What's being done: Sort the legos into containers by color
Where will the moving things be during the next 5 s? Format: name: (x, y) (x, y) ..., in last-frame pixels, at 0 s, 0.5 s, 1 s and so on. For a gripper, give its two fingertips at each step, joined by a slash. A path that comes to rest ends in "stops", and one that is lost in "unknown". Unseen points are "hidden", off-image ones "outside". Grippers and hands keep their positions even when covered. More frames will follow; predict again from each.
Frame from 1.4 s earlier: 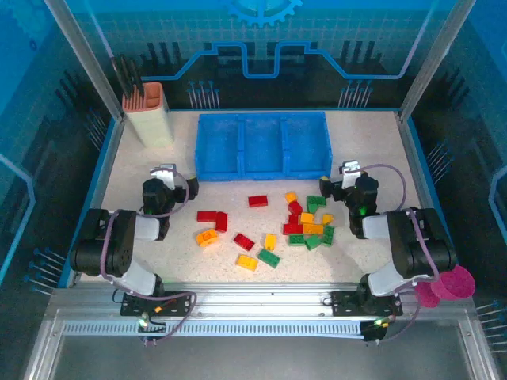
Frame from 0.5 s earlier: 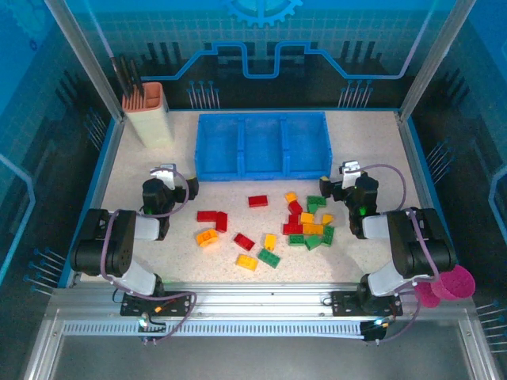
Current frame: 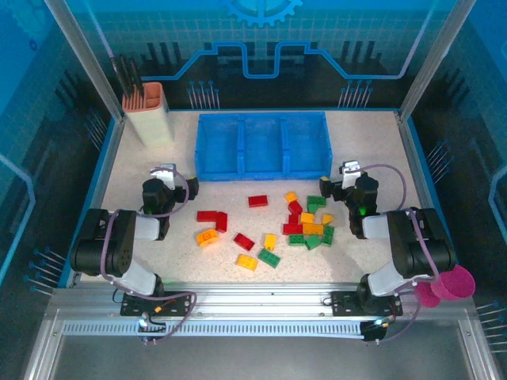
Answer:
red rectangular lego brick: (257, 201) (257, 201) (257, 201) (257, 201) (257, 201) (257, 201) (258, 205) (264, 183) hidden hidden (268, 154)
robot's left gripper: (167, 177)/(192, 177) (167, 177)/(192, 177) (168, 176)/(193, 176) (158, 128)/(189, 135) (162, 167)/(190, 177) (160, 171)/(189, 181) (161, 172)/(190, 182) (153, 166)/(184, 175) (156, 166)/(186, 175) (155, 167)/(186, 174) (170, 188)/(197, 193)
robot's right gripper: (325, 177)/(351, 172) (325, 177)/(351, 172) (320, 177)/(346, 169) (262, 176)/(277, 147) (251, 218)/(251, 193) (253, 216)/(252, 195) (258, 213)/(258, 202) (264, 201)/(265, 194) (263, 147)/(269, 142) (260, 152)/(268, 146) (254, 147)/(264, 137)

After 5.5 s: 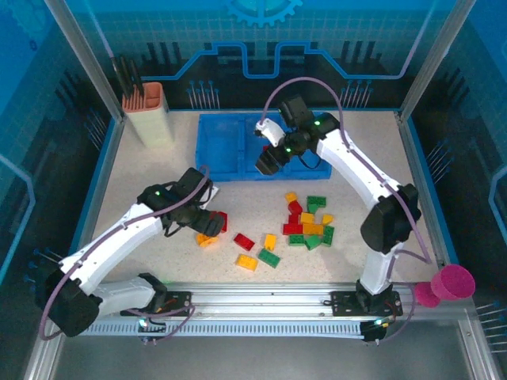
yellow curved lego brick: (207, 237) (207, 237) (207, 237) (207, 237) hidden hidden hidden hidden hidden (230, 154) (230, 154)
green rectangular lego brick: (316, 201) (316, 201) (316, 201) (316, 201) (316, 201) (316, 201) (316, 201) (316, 201) (316, 201) hidden (330, 187)
robot's left gripper: (192, 212)/(216, 225) (191, 218)/(207, 242) (200, 228)/(213, 251) (204, 231)/(215, 251) (206, 238)/(213, 250) (210, 238)/(215, 245) (220, 165)/(227, 171) (217, 145)/(224, 149) (220, 145)/(227, 148) (216, 143)/(230, 149) (207, 121)/(226, 129)
robot's right gripper: (260, 167)/(273, 152) (274, 185)/(287, 168) (274, 186)/(287, 169) (273, 191)/(286, 176) (271, 192)/(284, 177) (276, 191)/(290, 175) (286, 205)/(303, 193) (286, 206)/(307, 199) (287, 208)/(305, 200) (288, 213)/(301, 205) (291, 208)/(298, 205)

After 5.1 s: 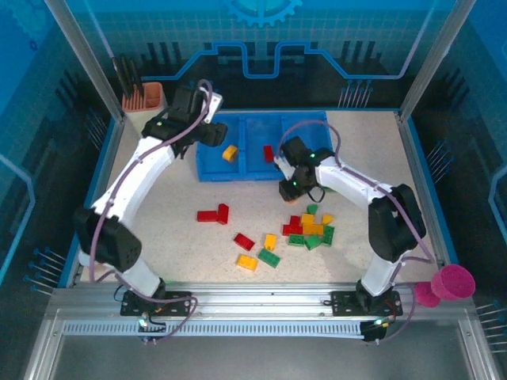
robot's left gripper: (200, 122)/(220, 131) (176, 161)/(199, 171) (172, 175)/(197, 184) (179, 172)/(204, 182) (188, 162)/(213, 173) (189, 162)/(215, 173) (190, 164)/(215, 175) (190, 165)/(215, 177) (191, 165)/(217, 177) (187, 163)/(214, 174) (184, 162)/(212, 173)
robot's right gripper: (287, 196)/(293, 192) (256, 149)/(262, 145) (250, 149)/(256, 144) (250, 147)/(260, 139) (299, 168)/(322, 163) (314, 187)/(339, 186) (317, 184)/(340, 185) (318, 182)/(340, 182) (320, 185)/(343, 183) (320, 185)/(342, 182) (320, 191)/(341, 188)

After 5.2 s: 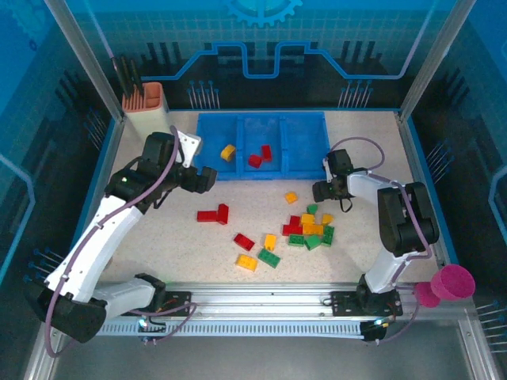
green rectangular lego brick: hidden hidden hidden (327, 186) (328, 186) (328, 186) (328, 187) (328, 190) (329, 193) (325, 186) (309, 163)
robot's right gripper: (320, 195)/(341, 192) (320, 195)/(340, 191) (320, 195)/(337, 192) (317, 204)/(334, 199) (324, 195)/(345, 186) (319, 201)/(333, 183) (321, 196)/(332, 176) (323, 197)/(328, 183) (325, 197)/(327, 190) (329, 199)/(332, 192) (306, 158)/(310, 151)

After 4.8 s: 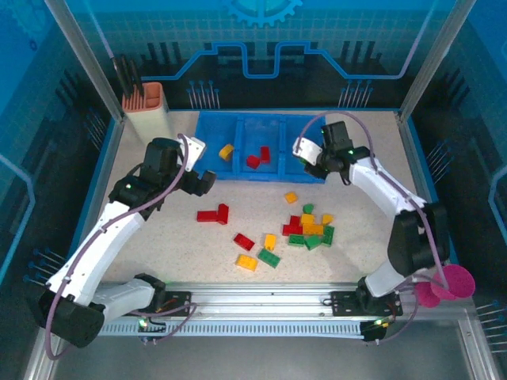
green rectangular lego brick: (309, 163) hidden hidden hidden (308, 140) (308, 140) (308, 140) (307, 138) (307, 137) hidden (307, 137)
robot's left gripper: (181, 157)/(209, 173) (175, 157)/(205, 173) (174, 160)/(204, 174) (170, 158)/(201, 172) (166, 154)/(198, 167) (166, 150)/(199, 161) (168, 151)/(200, 162) (168, 153)/(200, 163) (167, 153)/(200, 163) (159, 151)/(193, 160) (157, 150)/(190, 159)
robot's right gripper: (308, 167)/(312, 159) (305, 142)/(309, 135) (302, 143)/(306, 135) (299, 143)/(307, 128) (302, 125)/(328, 103) (300, 192)/(326, 183) (291, 204)/(313, 198) (282, 198)/(299, 192) (284, 201)/(293, 197) (271, 165)/(279, 160) (230, 126)/(236, 120)

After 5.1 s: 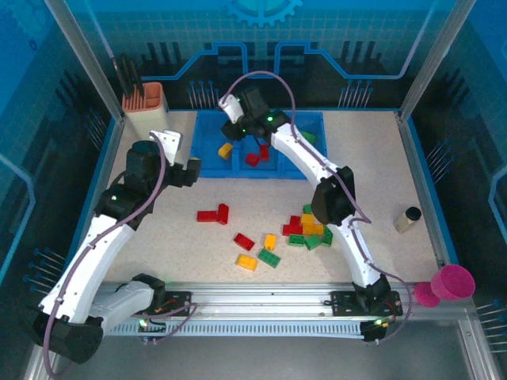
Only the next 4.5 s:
red lego brick: (223, 214) (223, 214) (223, 214) (223, 214) (223, 214) (223, 214) (231, 196) (240, 178) (256, 156) (264, 147)
robot's left gripper: (160, 151)/(193, 160) (164, 155)/(196, 164) (165, 164)/(196, 173) (181, 208)/(208, 210) (205, 208)/(229, 210) (213, 208)/(233, 211) (221, 211)/(226, 211) (236, 180)/(242, 181) (262, 141)/(267, 142) (259, 140)/(266, 142)
robot's right gripper: (224, 130)/(230, 124) (206, 157)/(212, 149) (206, 159)/(213, 149) (214, 130)/(224, 121) (243, 149)/(256, 141) (250, 155)/(265, 149) (253, 157)/(269, 151) (280, 174)/(298, 169) (300, 201)/(320, 198) (325, 216)/(347, 219)

